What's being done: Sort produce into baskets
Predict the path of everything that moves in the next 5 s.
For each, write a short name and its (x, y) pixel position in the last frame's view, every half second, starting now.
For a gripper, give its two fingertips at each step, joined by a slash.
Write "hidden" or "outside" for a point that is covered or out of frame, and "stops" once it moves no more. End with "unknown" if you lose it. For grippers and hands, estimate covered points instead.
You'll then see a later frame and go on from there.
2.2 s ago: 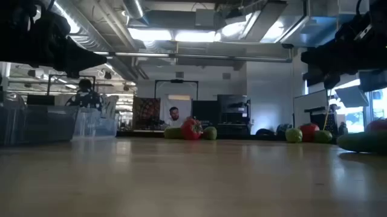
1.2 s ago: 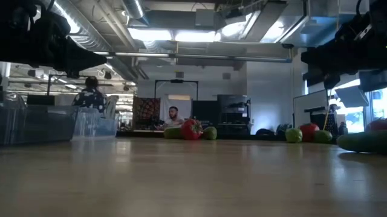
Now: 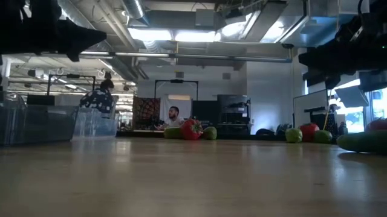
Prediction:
red bell pepper: (192, 129) (192, 129) (192, 129) (192, 129) (192, 129) (192, 129) (192, 129) (191, 129) (189, 128) (186, 120) (161, 93)
robot's left gripper: (107, 36)/(107, 36) (116, 44)/(117, 44) (151, 44)/(152, 44) (179, 52)/(181, 52) (185, 75)/(196, 72) (184, 81)/(196, 78) (186, 105)/(198, 104) (189, 124)/(200, 122) (185, 129)/(196, 128) (186, 118)/(195, 117) (165, 80)/(173, 79)
robot's right gripper: (300, 61)/(299, 62) (298, 55)/(298, 56) (297, 54)/(297, 54) (298, 53)/(298, 53) (298, 52)/(298, 53) (298, 54)/(298, 54) (298, 54)/(298, 54) (298, 55)/(298, 55) (298, 57)/(298, 58) stops

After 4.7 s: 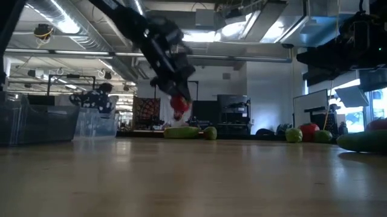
red bell pepper: (180, 103) (145, 84) (114, 76) (96, 96) (86, 107) (81, 124) stops
robot's left gripper: (180, 99)/(188, 99) (147, 68)/(155, 69) (113, 75)/(123, 77) (96, 93)/(106, 98) (88, 102)/(98, 107) (86, 101)/(100, 108) (87, 102)/(101, 108) (114, 103)/(128, 103) (144, 90)/(157, 85) (156, 85)/(170, 79) (174, 98)/(187, 95)

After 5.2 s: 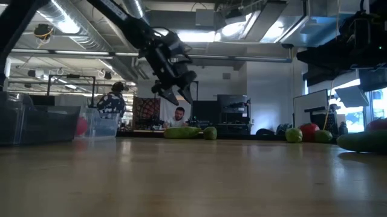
light green gourd: (182, 133) (182, 133) (183, 133) (184, 133) (190, 121) (183, 88) (156, 72) (118, 73) (80, 74) (52, 81) (44, 99)
robot's left gripper: (179, 105)/(191, 104) (175, 124)/(185, 127) (172, 128)/(180, 132) (168, 133)/(173, 136) (177, 122)/(180, 124) (169, 90)/(173, 90) (137, 72)/(141, 70) (90, 63)/(94, 61) (53, 62)/(58, 61) (4, 71)/(12, 73) (2, 97)/(12, 101)

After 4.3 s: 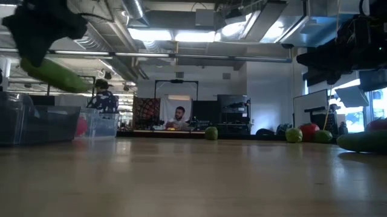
light green gourd: (54, 75) (46, 93) (38, 111) (30, 128) stops
clear plastic bin: (33, 122) (37, 123) (41, 123) (45, 123) stops
robot's left gripper: (24, 65)/(32, 66) (4, 94)/(13, 97) (6, 98)/(17, 102) (19, 96)/(29, 99) (101, 77)/(107, 69) (154, 56)/(155, 45) (155, 62)/(157, 53) stops
robot's right gripper: (298, 61)/(298, 62) (298, 62)/(298, 63) (298, 63)/(298, 63) (298, 63)/(298, 64) (298, 55)/(298, 56) (289, 51)/(289, 51) (269, 49)/(269, 49) (271, 70)/(272, 70) (282, 98)/(292, 96) (284, 106)/(297, 103) (283, 110)/(297, 108)

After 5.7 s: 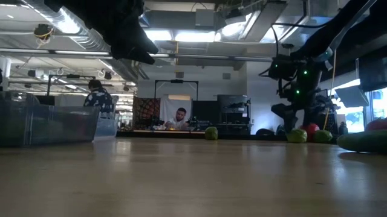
light green gourd: (296, 136) (285, 133) (273, 130) (232, 101) (213, 60) (208, 28) (209, 12) (200, 13) (155, 24) (111, 34) (70, 69)
robot's left gripper: (154, 63)/(157, 53) (154, 63)/(157, 53) (154, 63)/(157, 53) (161, 57)/(164, 47) (186, 49)/(192, 35) (196, 28)/(200, 9) (207, 13)/outside (208, 9)/outside (179, 13)/outside (120, 33)/(120, 16) (68, 77)/(74, 68)
robot's right gripper: (289, 131)/(303, 127) (286, 138)/(299, 136) (275, 132)/(280, 131) (239, 104)/(239, 106) (218, 66)/(217, 69) (213, 33)/(210, 38) (212, 20)/(209, 26) (214, 21)/(210, 32) (253, 50)/(243, 62) (256, 75)/(248, 84) (255, 87)/(248, 94)

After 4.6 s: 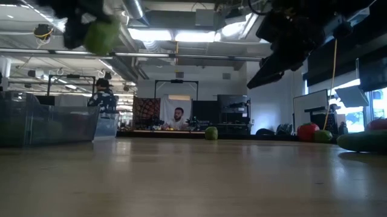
light green gourd: (102, 36) (62, 78) (60, 93) (60, 100) (60, 119) (60, 122) stops
robot's left gripper: (108, 42)/(110, 26) (67, 80)/(74, 73) (59, 95)/(67, 92) (56, 106)/(63, 106) (52, 108)/(62, 109) (76, 94)/(83, 91) (131, 76)/(137, 66) (138, 77)/(143, 65) (138, 77)/(143, 65) stops
robot's right gripper: (256, 78)/(249, 87) (254, 87)/(248, 94) (252, 85)/(246, 93) (252, 85)/(246, 93) (252, 85)/(247, 93) (250, 86)/(246, 93) (235, 80)/(241, 81) (227, 75)/(236, 78) (225, 95)/(236, 97) (211, 113)/(223, 113) (207, 126)/(218, 125)

